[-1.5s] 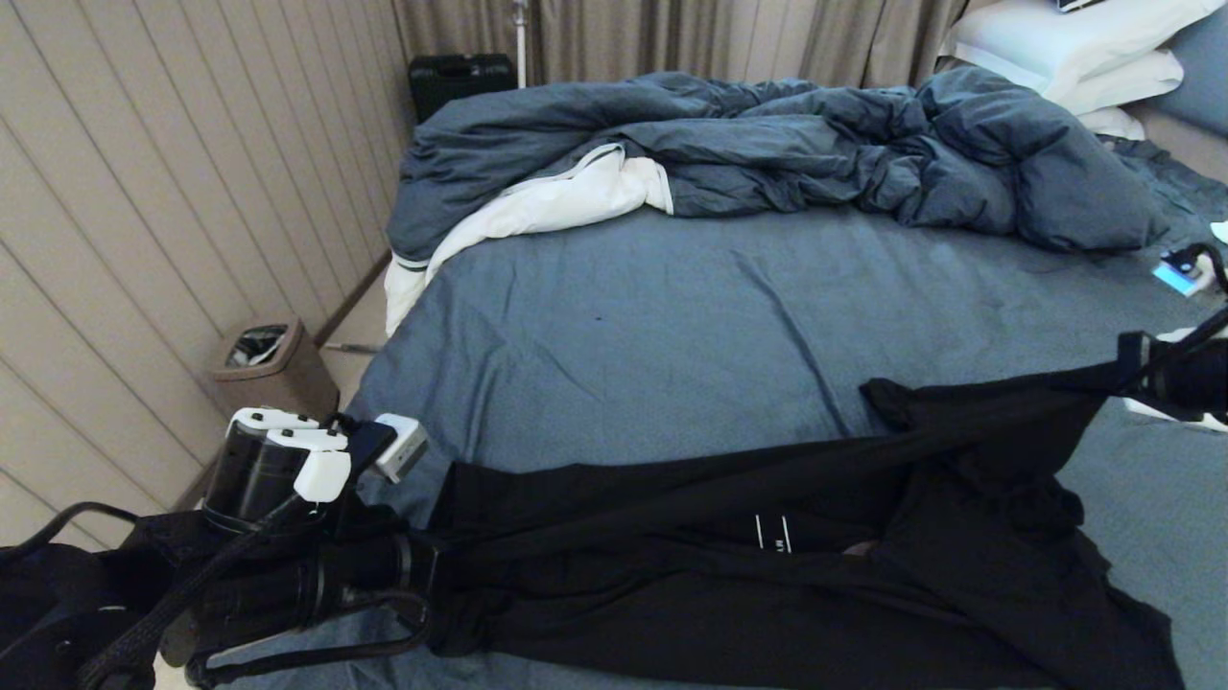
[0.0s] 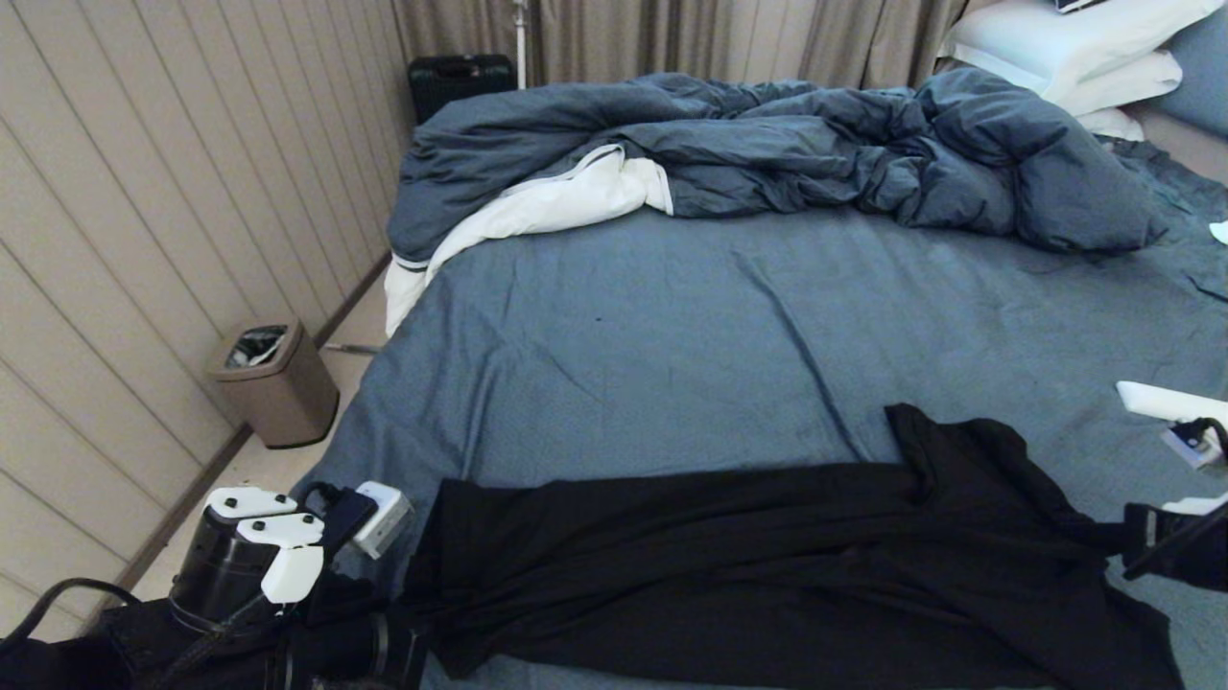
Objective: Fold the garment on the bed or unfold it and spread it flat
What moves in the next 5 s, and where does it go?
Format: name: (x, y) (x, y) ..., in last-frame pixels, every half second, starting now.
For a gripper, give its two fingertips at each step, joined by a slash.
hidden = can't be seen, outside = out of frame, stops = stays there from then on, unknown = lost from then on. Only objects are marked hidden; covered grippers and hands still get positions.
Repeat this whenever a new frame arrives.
robot's left gripper: (444, 624)/(446, 625) (426, 622)/(474, 647) (418, 595)/(490, 628) (413, 543)/(498, 573) (414, 465)/(452, 470) (417, 466)/(419, 467) (423, 479)/(425, 479) (425, 481)/(427, 481) (425, 488)/(427, 488) stops
robot's right gripper: (1055, 541)/(1057, 542) (1052, 556)/(1054, 557) (1043, 547)/(1070, 555) (1053, 505)/(1107, 520) (1058, 473)/(1123, 496) (1018, 472)/(1085, 501) (975, 438)/(1037, 469) (963, 443)/(1000, 461) (984, 422)/(986, 423) (1010, 423)/(1012, 424) (1022, 497)/(1024, 497)

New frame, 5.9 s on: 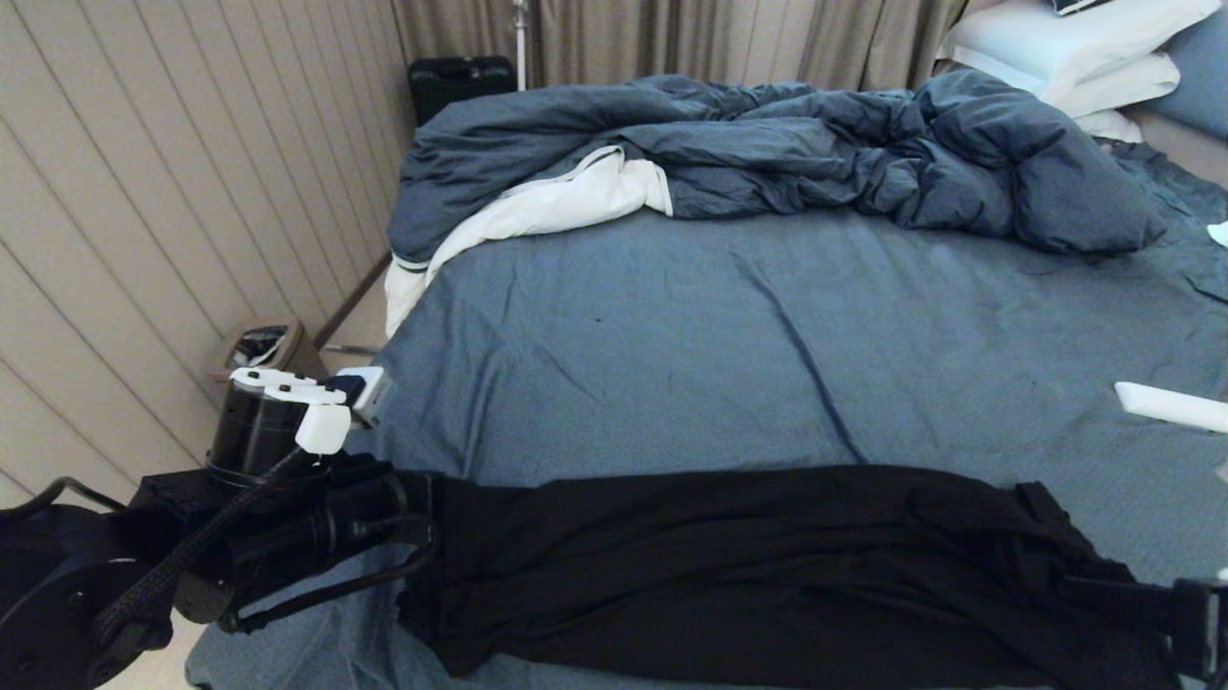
robot's left gripper: (434, 495)/(436, 495) (434, 495)/(436, 495) (438, 498)/(440, 498) (440, 504)/(442, 504) (442, 510)/(443, 510) (442, 512)/(444, 512) (443, 509)/(445, 509) (419, 518)/(421, 517) stops
robot's right gripper: (1066, 591)/(1072, 591) (1045, 581)/(1097, 583) (1040, 536)/(1085, 551) (1040, 536)/(1042, 537) (1001, 562)/(1003, 563) (936, 579)/(938, 579) (1020, 513)/(1023, 514) (1118, 563)/(1121, 564) (1142, 603)/(1145, 604) (1123, 587)/(1126, 588) (1099, 576)/(1158, 586)

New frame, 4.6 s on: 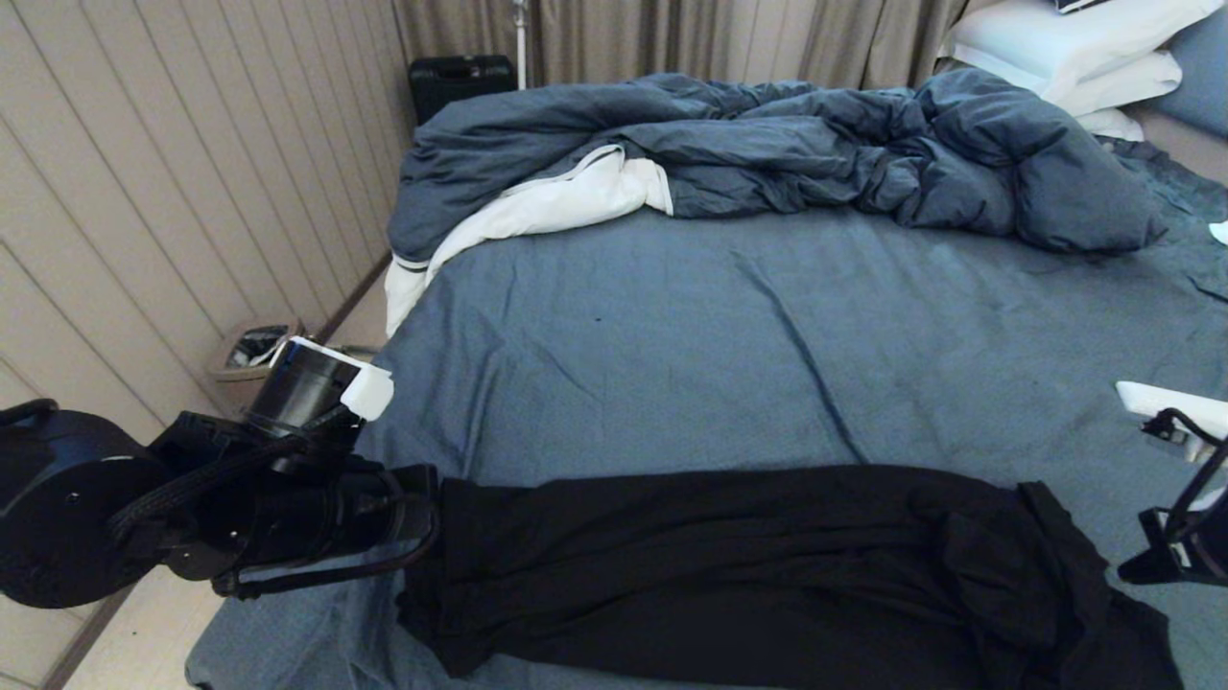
black garment: (792, 579) (792, 579) (792, 579) (792, 579) (792, 579) (789, 578) (787, 576) (805, 574) (885, 570) (960, 565) (966, 559)
robot's left gripper: (415, 521)/(417, 521) (417, 524)/(419, 524) (418, 529)/(420, 528) (419, 535)/(421, 535) (417, 539)/(419, 539) (416, 542)/(418, 541) (416, 544)/(418, 544) stops
robot's right gripper: (1122, 587)/(1131, 588) (1093, 575)/(1159, 587) (1050, 575)/(1128, 595) (1021, 584)/(1101, 605) (991, 595)/(1070, 614) (1004, 601)/(1048, 612) (1020, 602)/(1026, 603) (1066, 561)/(1072, 563) (1169, 537)/(1176, 540) outside (1202, 484)/(1209, 487)

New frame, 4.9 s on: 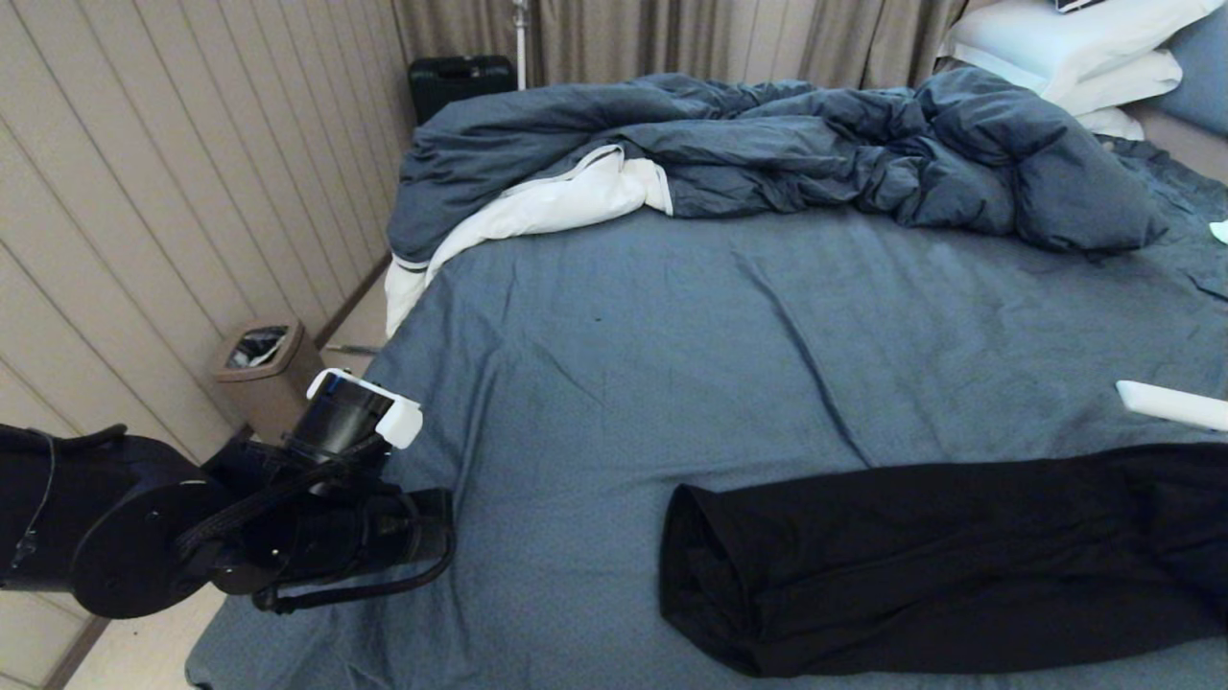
black garment: (969, 565) (955, 542) (885, 540) (857, 550) (837, 560) stops
robot's left gripper: (424, 543)/(426, 543) (428, 549)/(430, 549) (428, 549)/(431, 548) (431, 551)/(433, 551) (433, 553)/(435, 553) (435, 558)/(437, 558) (439, 563)/(441, 562) (439, 562)/(441, 562) (439, 565)/(441, 565) (440, 566)/(442, 566) (428, 549)/(430, 549)
robot's right gripper: outside (1050, 436)/(1056, 437) (888, 435)/(894, 434) (810, 471)/(815, 469) (763, 488)/(803, 469) (796, 468)/(846, 453) (808, 476)/(811, 475) (756, 503)/(758, 502) (672, 524)/(674, 523) (687, 502)/(689, 501) (813, 478)/(816, 477)

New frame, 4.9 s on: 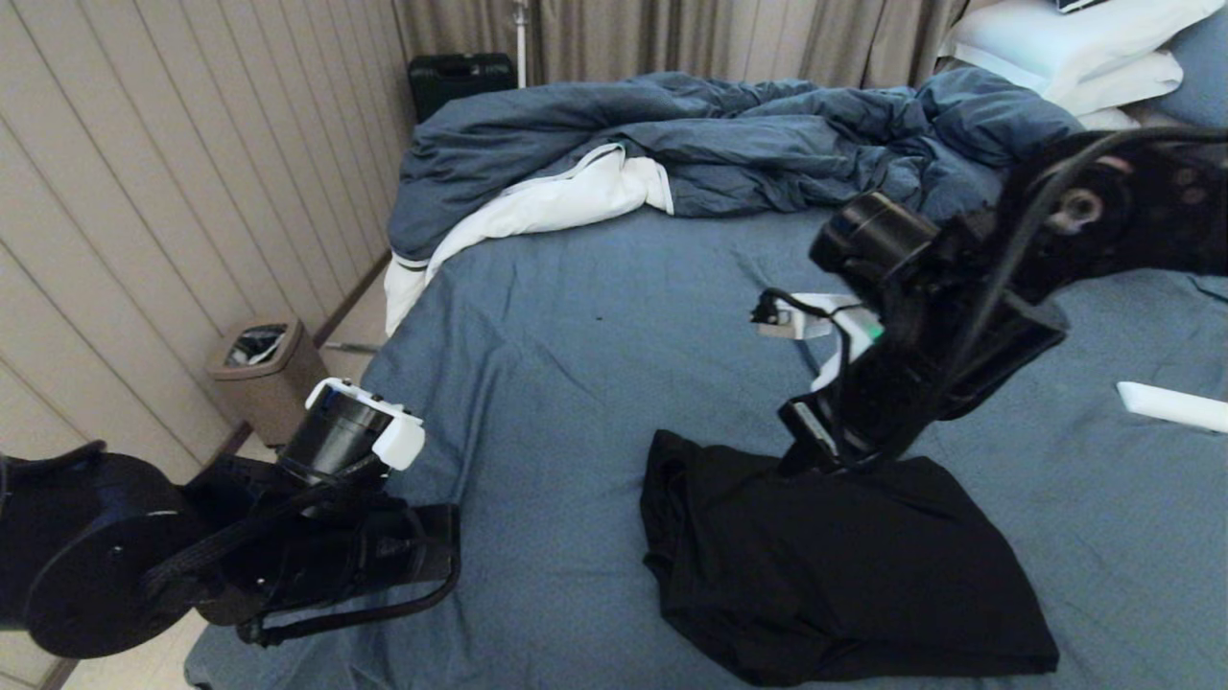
robot's left gripper: (433, 556)/(435, 555) (264, 495)/(266, 495) (4, 665)/(8, 665) outside outside outside outside outside outside outside outside
robot's right gripper: (788, 484)/(790, 482) (1058, 497)/(1061, 496) outside outside outside outside outside outside outside stops

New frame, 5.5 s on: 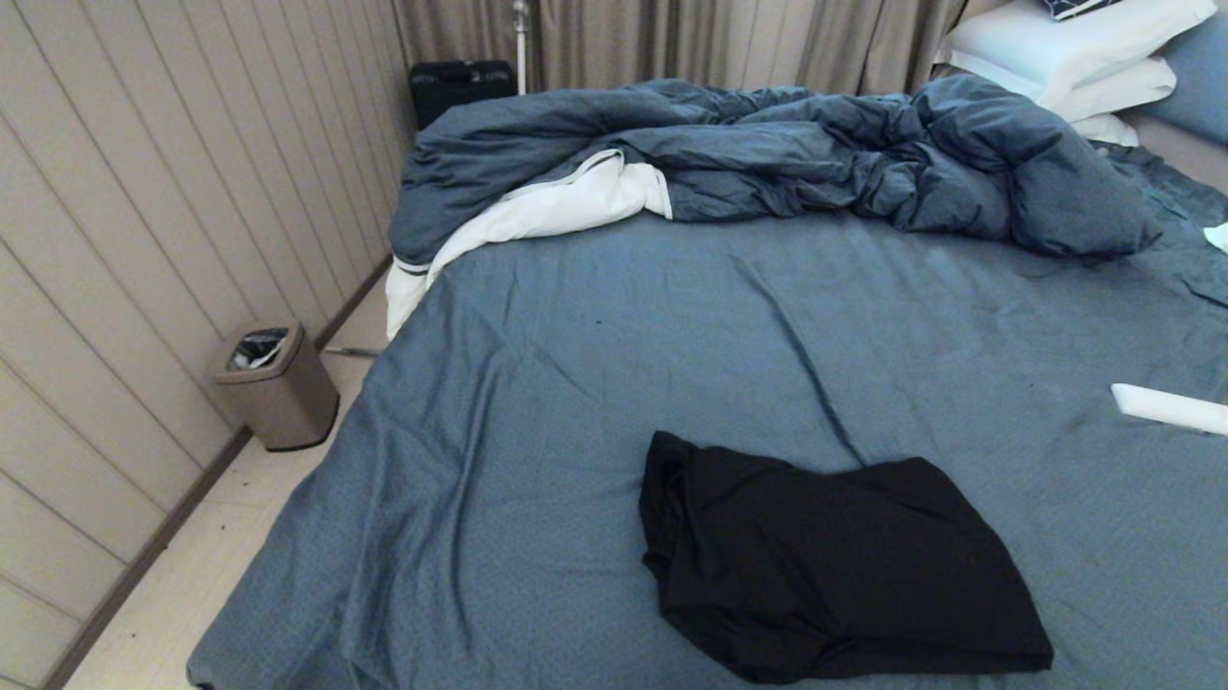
robot's right gripper: outside outside outside outside outside outside (1210, 481)/(1214, 481) (931, 397)/(934, 397) (763, 504)/(779, 497) (679, 539)/(735, 503) (668, 571)/(735, 511)

